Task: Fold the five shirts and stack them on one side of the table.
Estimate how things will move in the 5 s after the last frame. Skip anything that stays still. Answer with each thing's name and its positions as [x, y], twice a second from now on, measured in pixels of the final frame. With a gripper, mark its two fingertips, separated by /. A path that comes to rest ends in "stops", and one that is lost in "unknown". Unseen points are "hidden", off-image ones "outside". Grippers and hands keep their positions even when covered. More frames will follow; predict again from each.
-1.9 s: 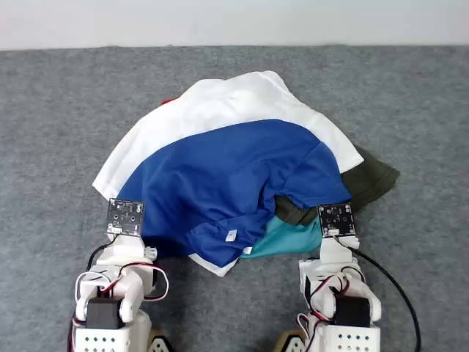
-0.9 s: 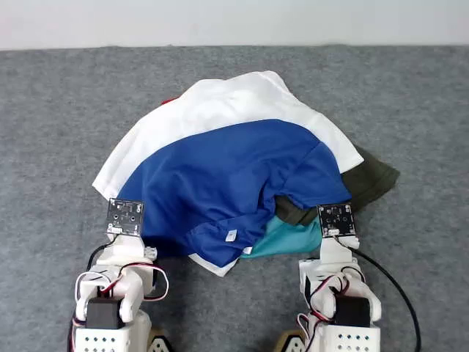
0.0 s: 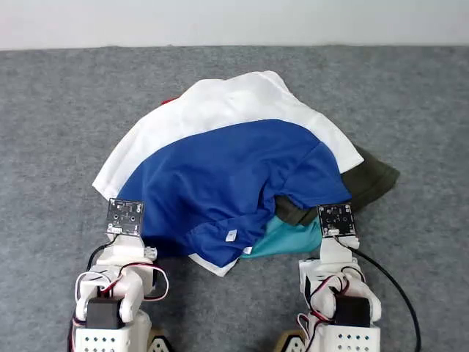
blue shirt: [227, 187] [227, 187] [227, 187] [227, 187] [227, 187] [227, 186] [226, 185] [225, 183] [197, 164] [90, 158] [4, 191]
white shirt: [225, 154] [225, 154] [225, 154] [225, 154] [225, 154] [225, 154] [225, 153] [225, 151] [213, 142] [124, 149] [18, 191]
dark olive shirt: [282, 163] [282, 163] [282, 163] [282, 163] [282, 163] [282, 163] [282, 163] [282, 163] [260, 163] [242, 163] [240, 164]
teal shirt: [260, 199] [260, 199] [260, 199] [260, 199] [260, 199] [260, 199] [259, 198] [259, 196] [238, 185] [216, 175] [211, 174]
left gripper: [136, 263]/[142, 263] [136, 263]/[142, 263] [135, 261]/[142, 262] [129, 247]/[138, 249] [143, 217]/[161, 229] [176, 188]/[202, 208] [191, 187]/[209, 202] [206, 187]/[216, 195] [164, 154]/[171, 158] outside outside

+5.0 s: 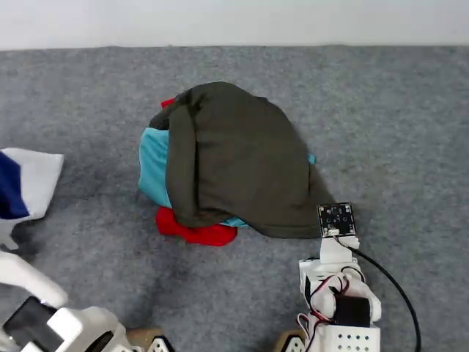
blue shirt: [4, 191] [9, 209] [18, 213] stops
dark olive shirt: [240, 164] [240, 164] [240, 164] [239, 163] [237, 163] [219, 161] [136, 152] [74, 159] [44, 191] [26, 209] [26, 208]
red printed shirt: [202, 177] [202, 177] [202, 177] [199, 177] [196, 176] [187, 174] [154, 166] [133, 161] stops
left gripper: outside outside [40, 147]/[82, 154] [83, 152]/[112, 158] [126, 157]/[143, 162] [143, 149]/[150, 152] [57, 87]/[66, 89] [6, 50]/[16, 51] outside outside outside

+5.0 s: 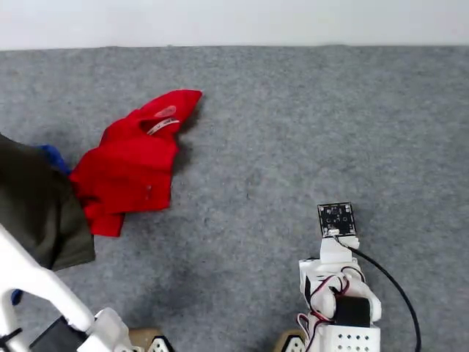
red printed shirt: [132, 161] [132, 161] [132, 161] [132, 161] [132, 161] [132, 161] [132, 161] [132, 162] [132, 163] [136, 158] [174, 163]
left gripper: outside outside outside outside [8, 250]/[30, 255] [3, 257]/[21, 262] [3, 259]/[20, 264] [3, 259]/[20, 264] [3, 259]/[20, 264] [3, 259]/[20, 264] [33, 246]/[59, 253]
right gripper: [320, 265]/[327, 265] [320, 265]/[327, 265] [312, 263]/[320, 262] [296, 236]/[304, 235] [268, 212]/[278, 206] [220, 199]/[234, 185] [170, 203]/[186, 180] [160, 200]/[171, 183] [160, 196]/[166, 188] [185, 161]/[190, 155] [265, 147]/[270, 142]

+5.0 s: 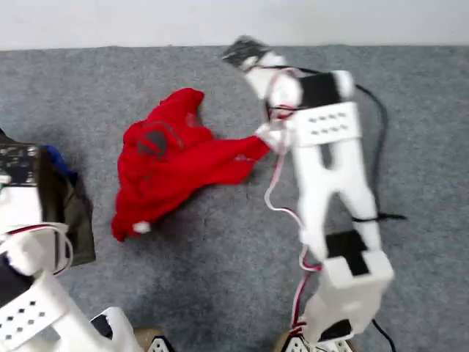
red printed shirt: [174, 163] [211, 172] [211, 172] [211, 172] [218, 171] [227, 150] [227, 126] [248, 142] [256, 179] [246, 185] [241, 175]
left gripper: [33, 246]/[59, 253] [117, 241]/[148, 253] [145, 243]/[174, 260] [156, 248]/[182, 267] [161, 248]/[171, 255] [126, 176]/[135, 181] [36, 93]/[46, 95] [3, 87]/[9, 94] outside [56, 110]/[66, 112] [80, 101]/[89, 104]
right gripper: [265, 147]/[270, 142] [320, 156]/[325, 150] [321, 160]/[326, 154] [322, 161]/[327, 155] [338, 160]/[343, 154] [358, 148]/[365, 141] [417, 79]/[427, 75] outside outside [438, 77]/[448, 73] [407, 56]/[416, 52]

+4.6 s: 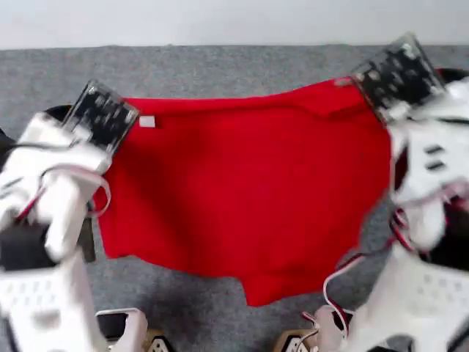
red printed shirt: [243, 185] [240, 172] [237, 160] [238, 184] [236, 198] [235, 201] stops
left gripper: [56, 110]/[66, 112] [86, 98]/[95, 102] [117, 87]/[125, 91] [124, 125]/[131, 131] [118, 169]/[124, 174] [111, 187]/[123, 196] [104, 199]/[123, 213] [95, 170]/[118, 186] [170, 165]/[189, 181] [240, 204]/[253, 224] [258, 237]/[264, 256]
right gripper: [438, 77]/[448, 73] [399, 51]/[408, 46] [360, 25]/[368, 20] [328, 101]/[335, 95] [319, 174]/[325, 168] [316, 214]/[325, 206] [314, 248]/[326, 236] [320, 219]/[340, 202] [331, 213]/[352, 199] [416, 234]/[437, 233] [436, 246]/[454, 250]

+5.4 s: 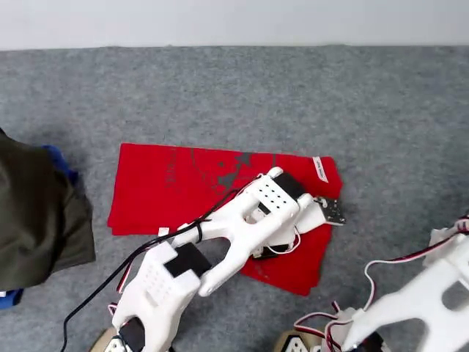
red printed shirt: [232, 205] [232, 205] [232, 205] [232, 205] [232, 201] [229, 196] [228, 193] stops
left gripper: [256, 248]/[261, 257] [262, 258]/[267, 274] [267, 265]/[272, 283] [271, 269]/[276, 279] [287, 257]/[290, 264] [277, 227]/[281, 235] [265, 210]/[270, 217] [252, 188]/[261, 198] [255, 184]/[266, 198] [246, 194]/[256, 208] [236, 195]/[246, 208]

